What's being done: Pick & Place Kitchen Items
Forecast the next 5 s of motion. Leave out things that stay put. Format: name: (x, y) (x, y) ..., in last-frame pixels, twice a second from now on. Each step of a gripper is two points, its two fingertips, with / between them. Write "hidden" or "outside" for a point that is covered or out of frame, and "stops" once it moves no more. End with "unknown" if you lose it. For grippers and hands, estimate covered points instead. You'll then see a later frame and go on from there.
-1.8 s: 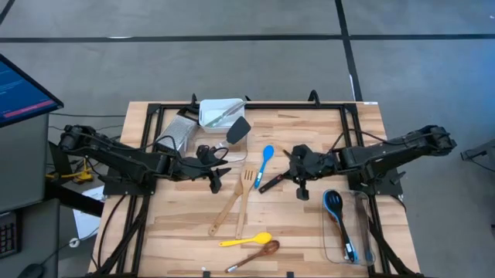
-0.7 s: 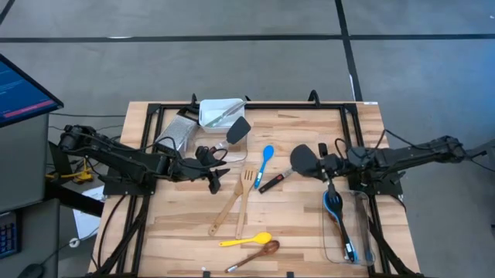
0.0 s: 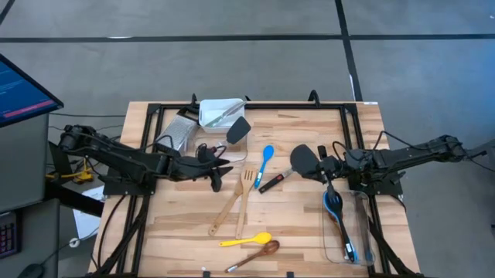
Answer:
robot's left gripper: (230, 162)/(233, 167) (237, 161)/(237, 162) (242, 156)/(242, 156) (275, 174)/(275, 174) (291, 206)/(291, 206) (289, 221)/(289, 221) (259, 217)/(259, 217) (253, 219)/(253, 219) (250, 206)/(250, 206) (269, 212)/(269, 212) (290, 208)/(290, 208)

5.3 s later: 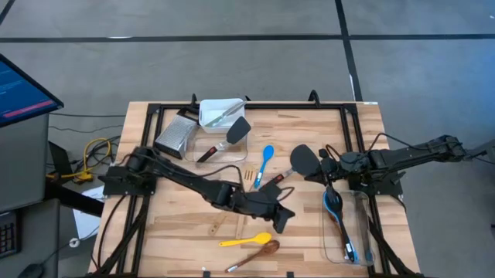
wooden slotted fork: (245, 199) (245, 199) (245, 199) (245, 199) (245, 199) (247, 200) (247, 200) (252, 192) (253, 169) (257, 158) (259, 156)
robot's left gripper: (295, 214)/(295, 214) (290, 228)/(290, 228) (256, 213)/(256, 213) (254, 210)/(256, 213) (246, 203)/(253, 209) (242, 208)/(249, 213) (241, 208)/(245, 211) (247, 204)/(249, 205) (249, 180)/(251, 182) (252, 163)/(255, 165) (255, 159)/(257, 161)
robot's right gripper: (304, 179)/(304, 179) (304, 179)/(304, 179) (305, 179)/(305, 179) (305, 179)/(305, 179) (305, 179)/(305, 179) (305, 179)/(305, 179) (306, 179)/(306, 179) (306, 179)/(306, 179) (303, 178)/(303, 178) (297, 160)/(297, 159) (288, 158)/(287, 148)

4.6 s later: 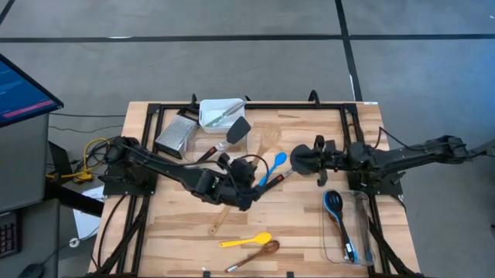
wooden slotted fork: (258, 156) (259, 156) (259, 155) (260, 155) (260, 157) (288, 151) (322, 146) (349, 161) (348, 172) (348, 184) (348, 196)
robot's left gripper: (254, 163)/(256, 165) (255, 158)/(257, 161) (256, 160)/(258, 162) (256, 162)/(258, 164) (254, 164)/(255, 165) (250, 162)/(251, 163) (235, 166)/(236, 166) (230, 167)/(230, 168) stops
robot's right gripper: (295, 159)/(295, 156) (284, 158)/(283, 148) (264, 154)/(264, 144) (257, 149)/(258, 144) (258, 147)/(258, 147) (275, 138)/(276, 137) (318, 138)/(318, 137) (340, 154)/(340, 153) (339, 162)/(340, 162) (334, 172)/(334, 171) (337, 185)/(337, 185)

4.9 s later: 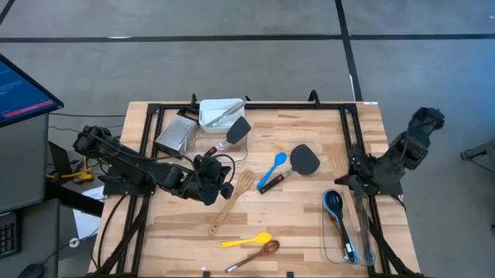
wooden slotted fork: (347, 193) (349, 206) (350, 218) (346, 220) (346, 219) (342, 222) stops
robot's right gripper: (335, 183)/(335, 182) (341, 195)/(341, 194) (338, 209)/(339, 208) (336, 211)/(336, 211) (341, 217)/(344, 213) (345, 210)/(347, 207) (340, 189)/(337, 186) (333, 167)/(331, 162) (331, 162)/(330, 157) stops

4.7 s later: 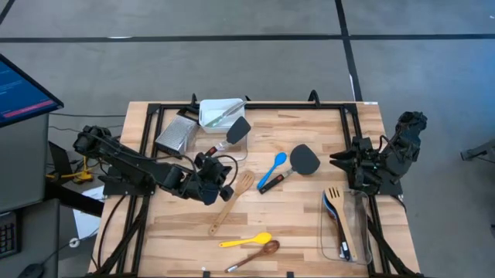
robot's left gripper: (231, 167)/(232, 168) (232, 165)/(232, 165) (231, 153)/(232, 153) (227, 134)/(227, 134) stops
robot's right gripper: (330, 161)/(330, 156) (330, 162)/(330, 156) (330, 162)/(330, 156) (330, 161)/(330, 156) (330, 157)/(331, 152) (331, 146)/(332, 142) (329, 139)/(332, 134) (321, 137)/(325, 132) (310, 133)/(313, 129) (312, 133)/(315, 130) (315, 145)/(318, 142)

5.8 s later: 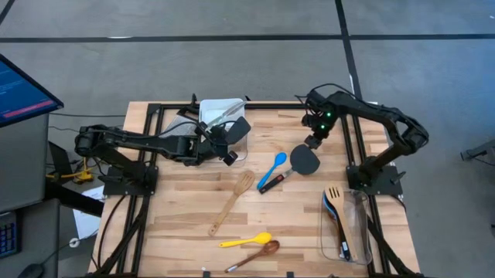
wide black spatula: (292, 168) (292, 168) (292, 169) (291, 170) (289, 157) (287, 143) (284, 133) (276, 129) (264, 132) (261, 130) (260, 130)
robot's left gripper: (229, 135)/(229, 136) (223, 140)/(224, 140) (224, 140)/(224, 140) (224, 140)/(225, 140) (224, 139)/(225, 140) (224, 138)/(224, 138) (222, 133)/(222, 134) (229, 135)/(229, 135) (240, 137)/(240, 138) (250, 135)/(251, 135) (252, 134)/(252, 136)
robot's right gripper: (309, 148)/(312, 143) (307, 151)/(312, 145) (303, 158)/(307, 153) (301, 163)/(303, 160) (304, 163)/(304, 163) (304, 142)/(304, 142) (301, 126)/(301, 126) (296, 122)/(296, 122) (282, 122)/(282, 122) stops

